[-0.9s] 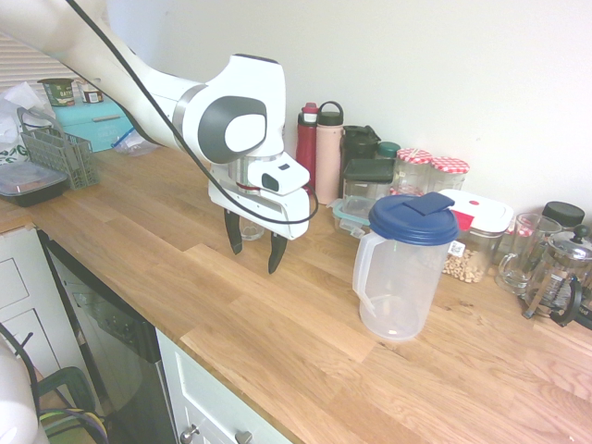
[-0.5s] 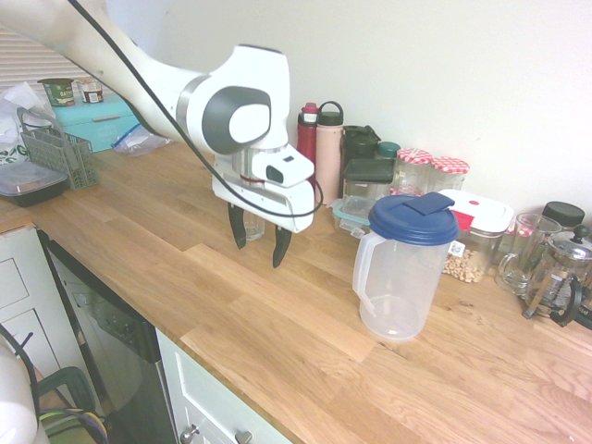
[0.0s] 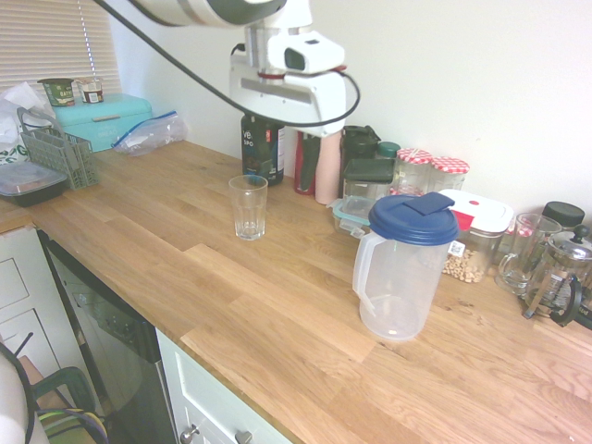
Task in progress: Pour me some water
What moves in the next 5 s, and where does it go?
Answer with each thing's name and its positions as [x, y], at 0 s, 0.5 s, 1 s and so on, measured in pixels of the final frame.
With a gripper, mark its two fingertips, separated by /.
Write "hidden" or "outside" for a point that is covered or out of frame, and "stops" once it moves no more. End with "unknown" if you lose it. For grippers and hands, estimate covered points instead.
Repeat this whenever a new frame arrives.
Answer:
clear pitcher with blue lid: [403, 265] [403, 265] [403, 265] [403, 265] [403, 265] [403, 265] [399, 254] [395, 212] [331, 184] [294, 187] [277, 187]
gripper: [304, 184]/[269, 169] [356, 184]/[314, 166] [365, 232]/[322, 209] [389, 260]/[343, 236] [400, 271]/[357, 248] [388, 264]/[366, 253] [375, 259]/[371, 256] [382, 197]/[378, 196] [338, 162]/[334, 161] [303, 156]/[299, 156] [293, 148]/[290, 149]

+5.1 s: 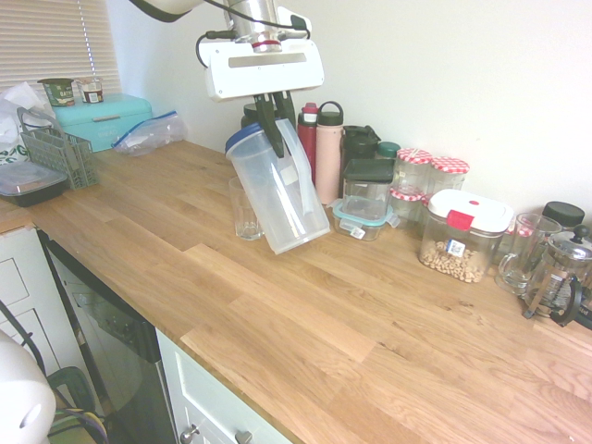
clear pitcher with blue lid: [276, 187] [270, 196] [285, 199] [284, 199] [286, 160] [323, 150] [348, 162] [357, 189] [366, 216] [374, 232] [381, 240]
gripper: [291, 147]/[288, 148] [280, 161]/[277, 161] [296, 159]/[293, 160] [294, 157]/[291, 158] [297, 135]/[294, 135] [325, 101]/[322, 101] [386, 124]/[381, 123] [386, 172]/[382, 171] [360, 207]/[356, 206] [366, 231]/[362, 230] [373, 238]/[369, 237]

